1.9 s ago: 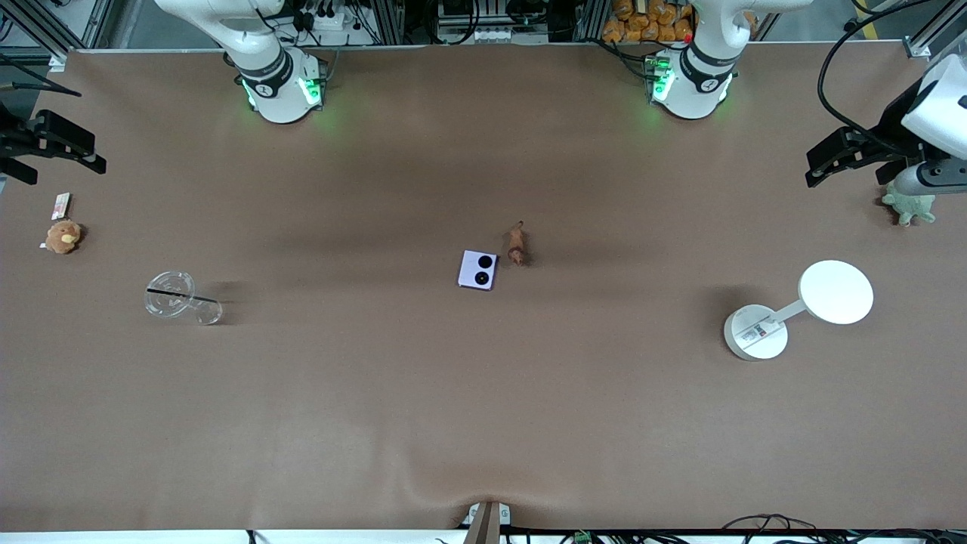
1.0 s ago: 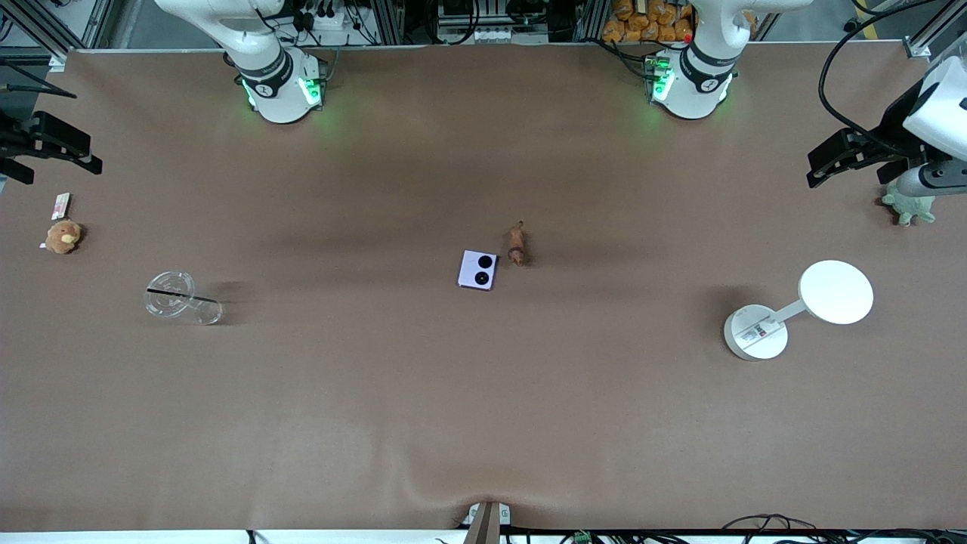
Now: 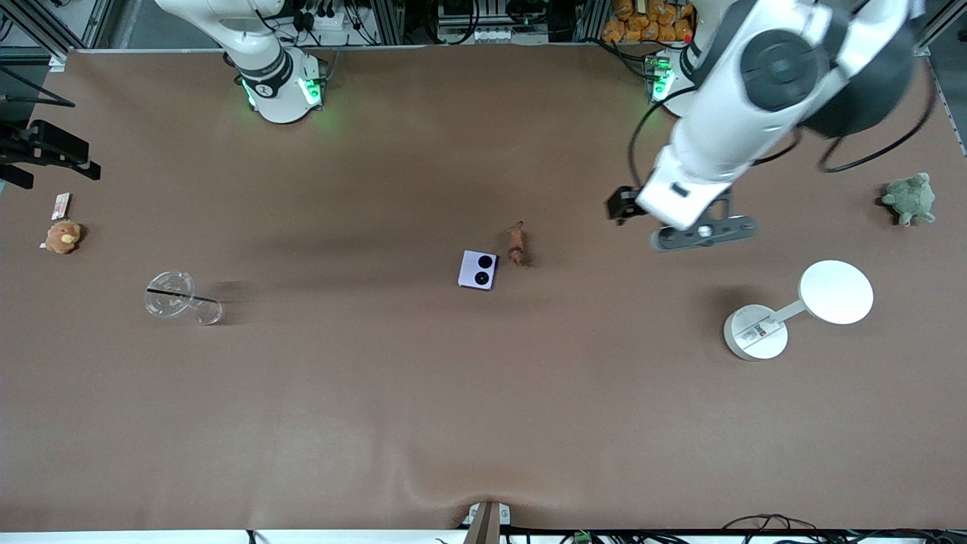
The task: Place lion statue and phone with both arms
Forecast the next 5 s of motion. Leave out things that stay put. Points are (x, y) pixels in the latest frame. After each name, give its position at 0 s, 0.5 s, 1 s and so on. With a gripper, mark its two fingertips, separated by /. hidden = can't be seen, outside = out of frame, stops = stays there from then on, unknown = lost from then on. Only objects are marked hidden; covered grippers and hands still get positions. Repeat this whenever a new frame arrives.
robot's left gripper: (623, 221)/(677, 213) (541, 232)/(588, 221) (503, 244)/(545, 232) (494, 245)/(533, 236) (501, 254)/(532, 247) (508, 255)/(523, 252) (528, 265)/(543, 262) (590, 286)/(606, 283) (648, 289)/(664, 288) (683, 289)/(699, 290) (686, 292)/(702, 294)
robot's right gripper: (34, 182)/(97, 174) (36, 184)/(98, 175) (37, 185)/(99, 176) (37, 185)/(99, 176) (37, 185)/(99, 176) (37, 185)/(99, 176) (38, 185)/(99, 176) (38, 186)/(100, 177) (38, 186)/(99, 178) (107, 224)/(159, 213) (197, 291)/(242, 279)

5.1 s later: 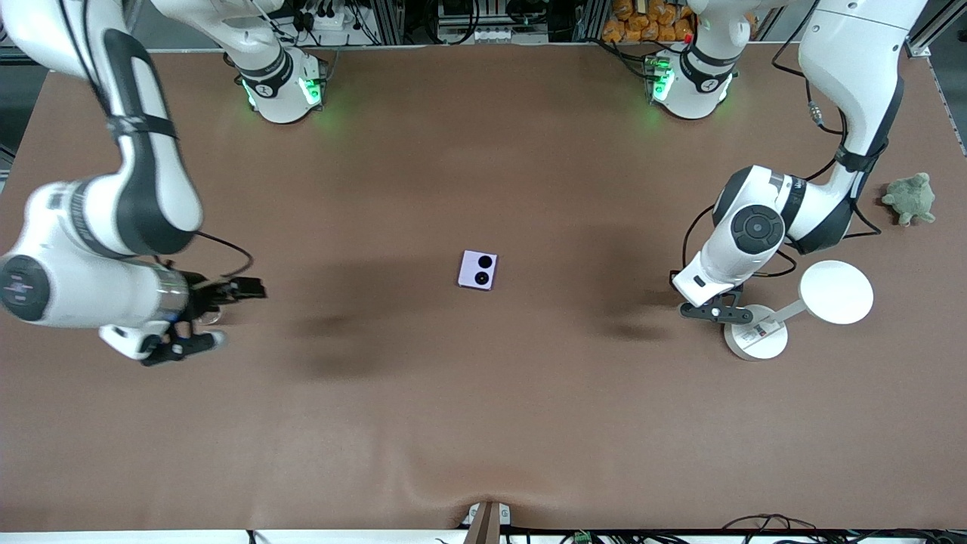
lavender flip phone: (478, 270) (478, 270) (478, 270) (478, 270) (478, 270) (478, 270) (478, 270) (478, 270) (427, 289) (338, 322) (288, 328)
robot's left gripper: (686, 293)/(702, 295) (698, 297)/(714, 299) (702, 302)/(719, 303) (701, 304)/(718, 306) (703, 305)/(720, 306) (696, 304)/(729, 307) (693, 305)/(737, 308) (695, 288)/(745, 291) (712, 268)/(769, 267) (741, 250)/(804, 246) (794, 238)/(857, 228)
robot's right gripper: (218, 305)/(261, 292) (287, 315)/(332, 308) (377, 299)/(420, 300) (422, 283)/(462, 287) (436, 278)/(475, 282) (449, 272)/(488, 276) (458, 267)/(495, 271) (460, 269)/(492, 272) (447, 285)/(480, 289) (340, 318)/(377, 327) (219, 330)/(256, 333)

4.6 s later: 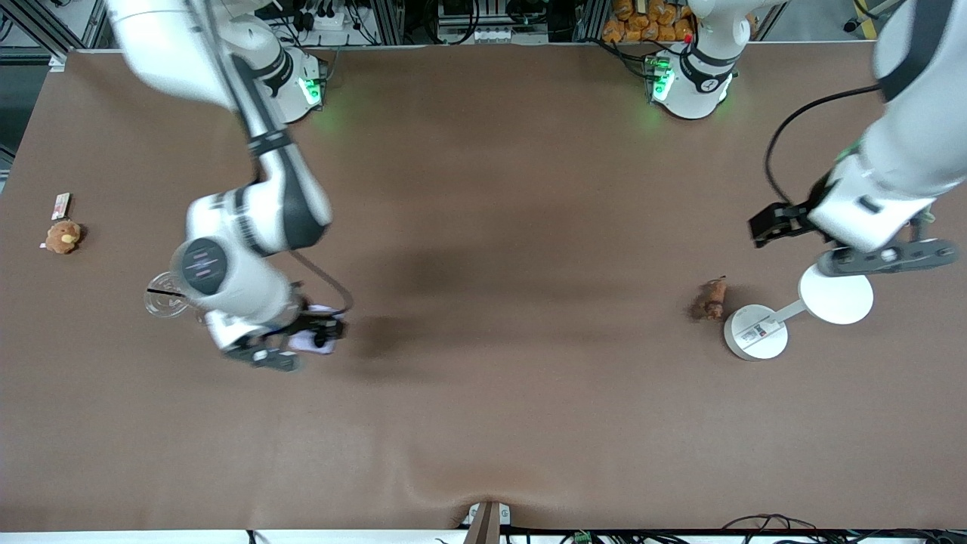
lavender flip phone: (313, 331) (278, 327) (248, 324) stops
robot's left gripper: (760, 244)/(823, 238) (799, 239)/(862, 228) (822, 233)/(884, 221) (805, 217)/(870, 208) (772, 214)/(836, 208) (775, 209)/(837, 203) (788, 207)/(849, 200) (785, 208)/(845, 200) (782, 208)/(842, 201) stops
robot's right gripper: (300, 326)/(337, 334) (212, 325)/(248, 329) (233, 321)/(267, 324) (232, 321)/(264, 326) (229, 322)/(267, 327) (214, 321)/(255, 325) (166, 282)/(212, 284) (104, 232)/(155, 235) (65, 193)/(123, 193) (49, 182)/(109, 180) (43, 181)/(104, 180)

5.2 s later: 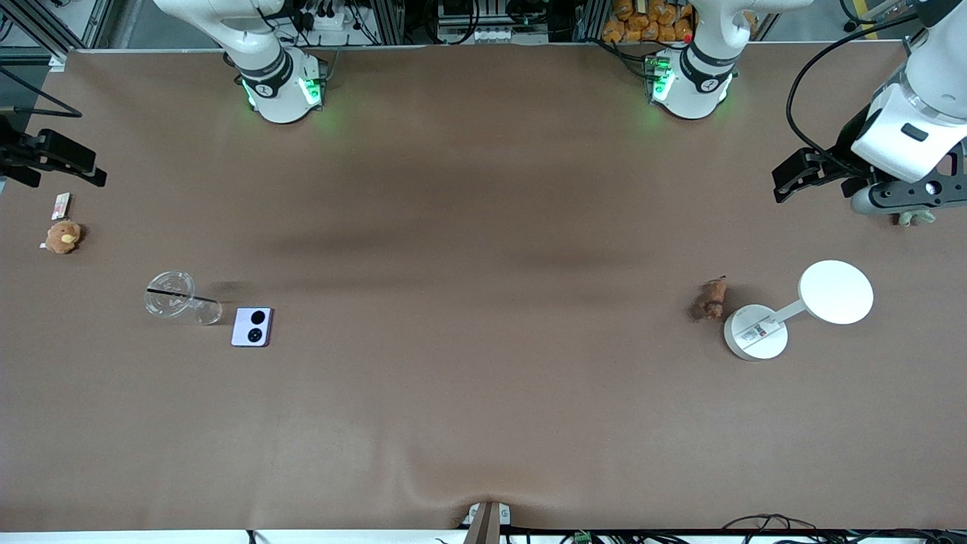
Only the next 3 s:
robot's left gripper: (780, 199)/(841, 193) (790, 194)/(852, 187) (795, 193)/(857, 185) (804, 192)/(866, 183) stops

